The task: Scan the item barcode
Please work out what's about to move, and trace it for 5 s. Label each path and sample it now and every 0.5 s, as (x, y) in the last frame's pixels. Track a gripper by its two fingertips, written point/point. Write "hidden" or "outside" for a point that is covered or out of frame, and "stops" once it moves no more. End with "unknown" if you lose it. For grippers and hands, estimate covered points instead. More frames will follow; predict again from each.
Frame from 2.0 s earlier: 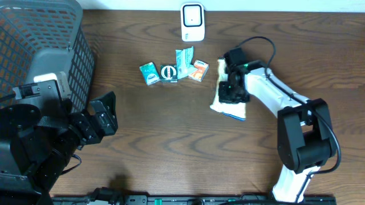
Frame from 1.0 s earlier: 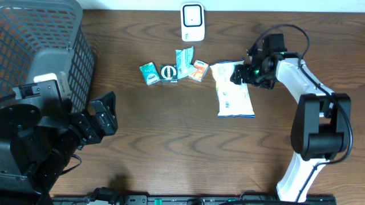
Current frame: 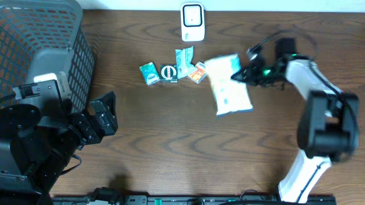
white snack bag: (228, 85) (233, 37) (209, 41) (229, 51) (249, 60) (256, 71) (243, 83) (230, 95) (230, 95) (230, 82) (230, 37)
robot's right gripper: (235, 73)/(235, 73) (240, 30)/(240, 30) (217, 35)/(217, 35) (218, 36)/(218, 36) (251, 55)/(251, 55) (260, 71)/(260, 71) (210, 97)/(220, 92) (219, 75)/(243, 72) (220, 92)/(236, 92) (226, 82)/(226, 82) (230, 31)/(230, 31)

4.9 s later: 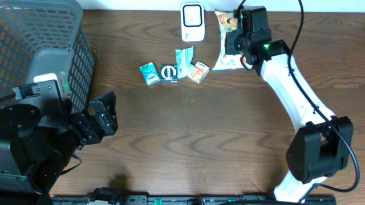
white snack bag: (233, 41) (217, 23) (202, 5) (193, 8) (193, 11) (240, 20) (301, 37) (338, 60) (352, 69) stops
robot's right gripper: (231, 38)/(232, 38) (211, 6)/(211, 6) outside outside outside (229, 3)/(230, 3) (321, 30)/(341, 33) (279, 35)/(300, 42) (217, 57)/(239, 58) (191, 68)/(212, 63) (174, 77)/(195, 69)

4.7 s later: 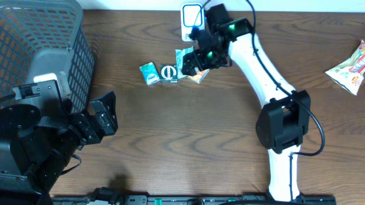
small orange packet: (199, 72) (199, 72) (199, 72) (199, 72) (199, 72) (199, 72) (198, 73) (203, 79) (211, 86) (220, 92) (223, 95)
robot's right gripper: (182, 72)/(204, 65) (168, 79)/(190, 72) (160, 82)/(182, 75) (161, 79)/(186, 73) (187, 61)/(206, 59) (200, 69)/(203, 69) (199, 65)/(199, 65) (206, 77)/(206, 77) (234, 86)/(237, 86) (216, 78)/(241, 79) (222, 90)/(244, 92)

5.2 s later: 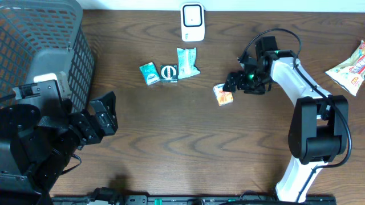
small orange packet: (223, 95) (223, 95) (221, 95) (222, 67) (203, 33) hidden hidden hidden hidden (313, 43) (315, 48)
robot's right gripper: (224, 88)/(242, 90) (220, 91)/(234, 92) (223, 95)/(223, 95) (229, 72)/(229, 72) (207, 17)/(207, 17) outside (197, 7)/(197, 7) (199, 16)/(199, 16) outside (314, 33)/(314, 33) (296, 47)/(322, 57)

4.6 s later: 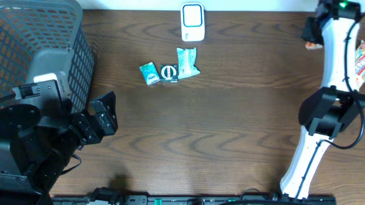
small orange packet: (313, 43) (316, 50) (318, 56) (320, 61) stops
light teal wipes pouch: (187, 63) (187, 63) (187, 63) (187, 63) (187, 63) (187, 63) (189, 63) (192, 60) (190, 39) (189, 26) (202, 41)
robot's right gripper: (317, 38)/(322, 39) (288, 47)/(313, 57) (238, 45)/(261, 52) (199, 55)/(222, 57) (183, 51)/(206, 50) (182, 63)/(201, 64) (188, 69)/(188, 69) (192, 62)/(192, 62) (189, 33)/(189, 33) (190, 32)/(190, 32) (201, 44)/(201, 44)

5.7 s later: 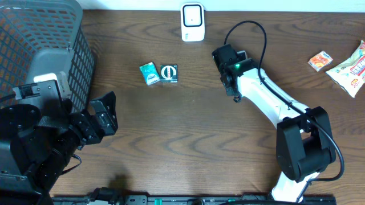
light teal wipes pouch: hidden (246, 93) (248, 96) (250, 98) (251, 97) (252, 92) (235, 89) (215, 94) (207, 102) (203, 103) (195, 91)
robot's right gripper: (245, 84)/(247, 83) (243, 99)/(251, 98) (235, 94)/(254, 92) (253, 89)/(271, 93) (247, 95)/(254, 98) (251, 89)/(251, 89) (236, 85)/(238, 84) (219, 103)/(227, 99) (193, 103)/(201, 99) (200, 103)/(211, 99) (198, 98)/(199, 98)

